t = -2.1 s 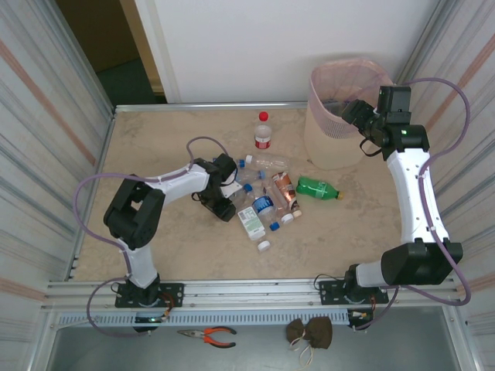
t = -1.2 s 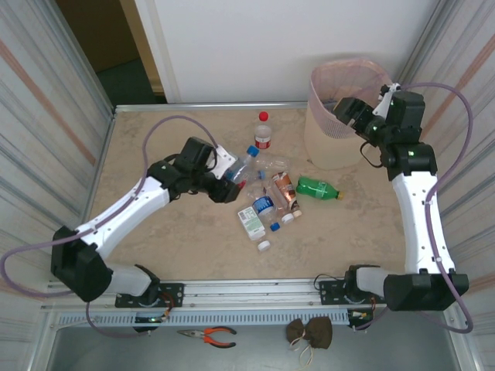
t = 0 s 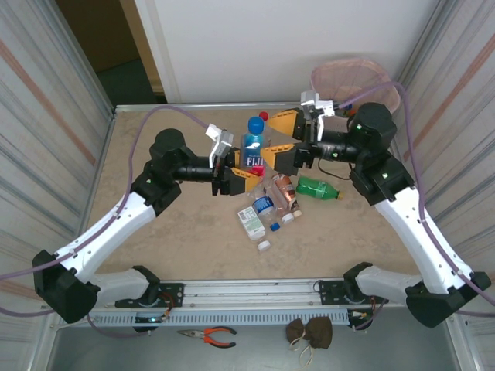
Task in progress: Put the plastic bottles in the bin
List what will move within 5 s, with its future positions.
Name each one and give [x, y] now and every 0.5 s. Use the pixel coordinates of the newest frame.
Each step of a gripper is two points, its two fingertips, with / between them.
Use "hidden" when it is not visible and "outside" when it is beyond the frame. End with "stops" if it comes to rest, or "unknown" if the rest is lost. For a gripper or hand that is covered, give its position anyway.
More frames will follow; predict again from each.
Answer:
Fiji bottle with blue cap: [254, 153] [254, 153] [254, 151] [274, 133] [333, 95] [360, 81] [349, 104] [345, 108] [340, 107] [337, 106] hidden
robot's left gripper: [259, 167]/[258, 181] [260, 168]/[258, 181] [260, 166]/[259, 182] [250, 163]/[253, 185] [245, 164]/[249, 186] [242, 160]/[248, 180] [243, 160]/[249, 178] [242, 158]/[249, 176] [241, 157]/[249, 173] [237, 155]/[247, 170] [228, 153]/[241, 166]
robot's right gripper: [263, 150]/[269, 123] [248, 151]/[252, 131] [247, 149]/[250, 134] [267, 127]/[274, 116] [335, 74]/[350, 71] [355, 67]/[372, 65] [346, 103]/[360, 101] [345, 117]/[360, 114] [338, 119]/[357, 115] [340, 88]/[363, 83] [283, 95]/[304, 90]

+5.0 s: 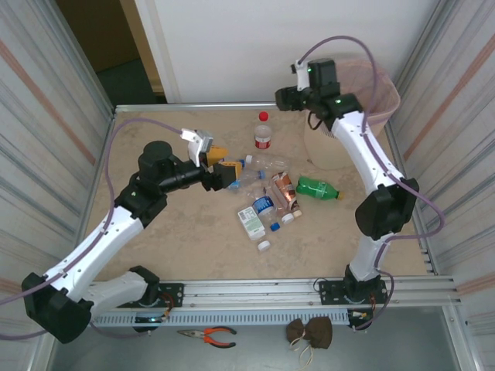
clear bottle with red cap: [263, 132] [263, 132] [264, 131] [267, 128] [271, 124] [272, 126] [261, 150] [257, 159] [258, 156] [257, 149] [259, 141]
robot's left gripper: [228, 153]/[241, 166] [224, 153]/[238, 165] [222, 155]/[236, 167] [220, 156]/[235, 167] [220, 158]/[235, 169] [227, 156]/[241, 173] [241, 160]/[251, 183] [254, 171]/[258, 188] [258, 170]/[262, 185] [264, 163]/[265, 177] [264, 161]/[264, 176]
robot's right gripper: [282, 95]/[303, 91] [256, 107]/[273, 104] [255, 113]/[266, 111] [257, 112]/[264, 111] [263, 98]/[271, 96] [269, 105]/[276, 102] [259, 134]/[264, 130] [259, 134]/[263, 130] [261, 138]/[270, 129] [254, 153]/[259, 135] [252, 154]/[255, 140]

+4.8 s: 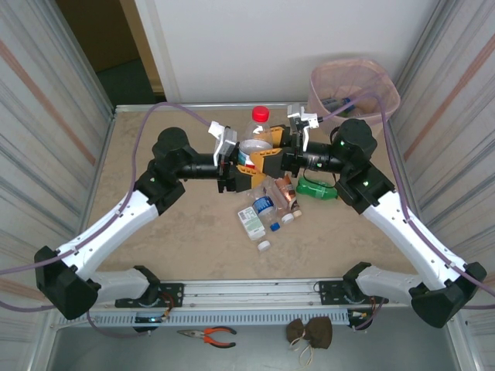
clear bottle with red cap: [255, 145] [264, 135] [304, 101] [340, 83] [346, 91] [344, 100] [343, 107] [344, 109] stops
robot's left gripper: [264, 160]/[264, 175] [261, 158]/[263, 179] [248, 161]/[256, 181] [246, 158]/[254, 178] [244, 160]/[253, 180] [242, 160]/[252, 179] [238, 161]/[250, 178] [232, 165]/[248, 170] [222, 182]/[240, 176] [228, 210]/[247, 201] [236, 224]/[255, 214]
robot's right gripper: [252, 155]/[255, 139] [253, 151]/[257, 138] [306, 90]/[316, 86] [354, 69]/[361, 78] [352, 77]/[353, 90] [345, 92]/[345, 113] [352, 84]/[351, 109] [355, 72]/[356, 99] [364, 76]/[370, 104] [376, 96]/[382, 123] [380, 102]/[385, 129]

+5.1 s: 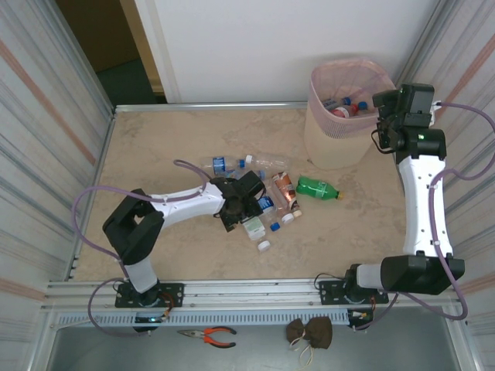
square bottle with white and green label: [253, 226] [255, 226] [255, 226] [254, 226] [249, 228] [244, 215] [235, 183] [237, 178] [241, 180] [246, 182] [278, 143]
robot's left gripper: [236, 225]/[255, 215] [239, 224]/[258, 214] [239, 224]/[259, 213] [239, 225]/[258, 214] [237, 228]/[253, 219] [233, 212]/[249, 204] [222, 169]/[236, 167] [240, 156]/[247, 171] [248, 164]/[248, 187] [250, 165]/[249, 189] [243, 157]/[246, 190]
robot's right gripper: [381, 102]/[386, 129] [383, 101]/[387, 129] [384, 101]/[388, 129] [383, 103]/[387, 131] [384, 105]/[388, 132] [370, 112]/[378, 135] [326, 128]/[339, 125] [277, 189]/[282, 159] [252, 199]/[253, 168] [248, 197]/[246, 176] [248, 192]/[248, 172]

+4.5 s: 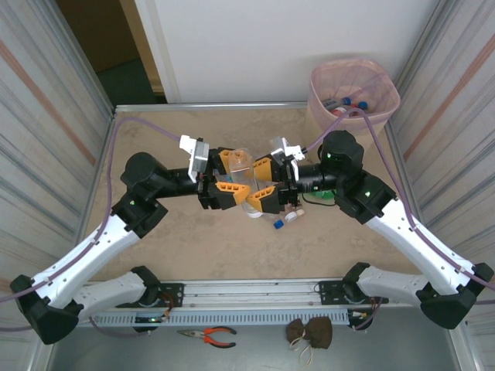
square bottle with white and green label: [246, 182] [278, 143] [310, 105] [324, 91] [328, 92] [330, 99] [331, 108] [333, 110] stops
robot's left gripper: [250, 165]/[249, 189] [243, 157]/[246, 190] [226, 158]/[235, 190] [227, 159]/[237, 189] [227, 162]/[238, 190] [228, 164]/[239, 190] [228, 165]/[240, 189] [226, 166]/[239, 187] [223, 162]/[240, 176] [208, 165]/[227, 159] [198, 172]/[211, 152]
robot's right gripper: [248, 197]/[246, 176] [248, 192]/[248, 173] [294, 116]/[306, 107] [331, 80]/[348, 78] [329, 87]/[345, 84] [322, 112]/[336, 110] [320, 120]/[336, 118] [323, 115]/[344, 112] [334, 100]/[357, 97] [330, 115]/[354, 111] [330, 119]/[355, 116]

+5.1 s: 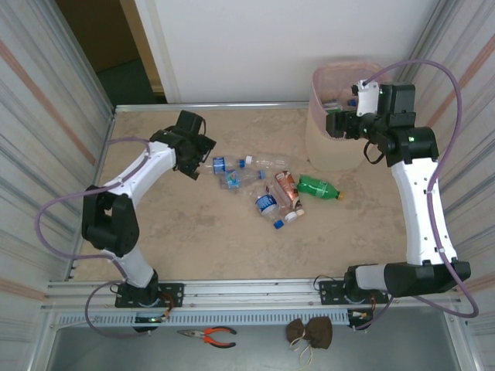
Pepsi bottle with blue label: [223, 164] [223, 164] [223, 164] [221, 161] [215, 148] [208, 134] [214, 141] [227, 160] [236, 172] [238, 172] [241, 169]
robot's left gripper: [199, 171]/[211, 150] [209, 176]/[213, 153] [211, 177]/[212, 159] [212, 174]/[212, 161] [201, 162]/[202, 148] [189, 128]/[196, 116] [203, 123]/[211, 127] [232, 150]/[233, 167] [241, 155]/[240, 174] [242, 156]/[241, 175] [224, 145]/[230, 174]
robot's right gripper: [331, 119]/[355, 116] [332, 122]/[358, 118] [331, 125]/[357, 121] [333, 125]/[358, 121] [331, 126]/[356, 121] [313, 134]/[335, 126] [268, 160]/[281, 140] [247, 177]/[253, 152] [236, 187]/[238, 166] [235, 184]/[236, 171] [243, 171]/[246, 158]

